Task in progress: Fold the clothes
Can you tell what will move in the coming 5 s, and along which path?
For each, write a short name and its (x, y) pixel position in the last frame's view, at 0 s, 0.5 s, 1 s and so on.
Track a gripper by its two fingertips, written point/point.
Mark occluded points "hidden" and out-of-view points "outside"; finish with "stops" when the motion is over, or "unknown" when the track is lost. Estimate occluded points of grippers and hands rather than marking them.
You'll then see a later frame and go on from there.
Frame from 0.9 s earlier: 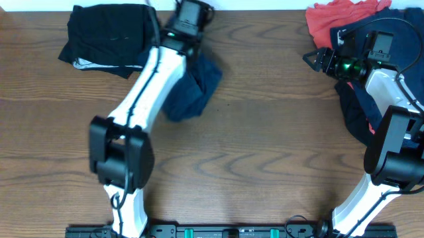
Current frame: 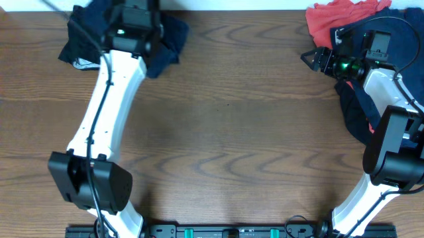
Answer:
folded navy blue garment: (136, 36) (97, 38) (103, 43) (108, 43) (113, 40) stops
robot's left gripper: outside (57, 11)/(57, 10) (74, 21)/(74, 21) (83, 16)/(83, 15) (84, 14)/outside (71, 3)/outside (84, 18)/outside (93, 23)/(127, 7) stops
robot's right gripper: (303, 56)/(317, 62) (301, 57)/(316, 62) (292, 59)/(308, 64) (294, 61)/(309, 67) (295, 62)/(312, 67) (294, 57)/(316, 61) (322, 26)/(358, 18) (343, 32)/(394, 15) (340, 54)/(390, 40) (331, 99)/(376, 98) (316, 126)/(354, 125)

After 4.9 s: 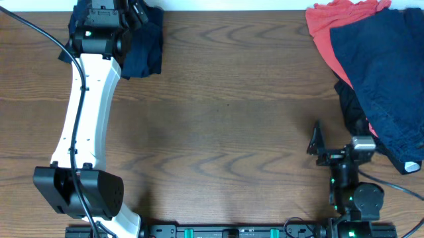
robot's left gripper: (93, 23)/(127, 7) (93, 23)/(127, 7) (93, 23)/(127, 7) (94, 27)/(127, 10) (101, 47)/(133, 28) (102, 97)/(138, 89) (108, 131)/(142, 126) (112, 139)/(145, 134) (109, 137)/(143, 133) stops
robot's right gripper: (317, 122)/(355, 122) (311, 132)/(347, 131) stops

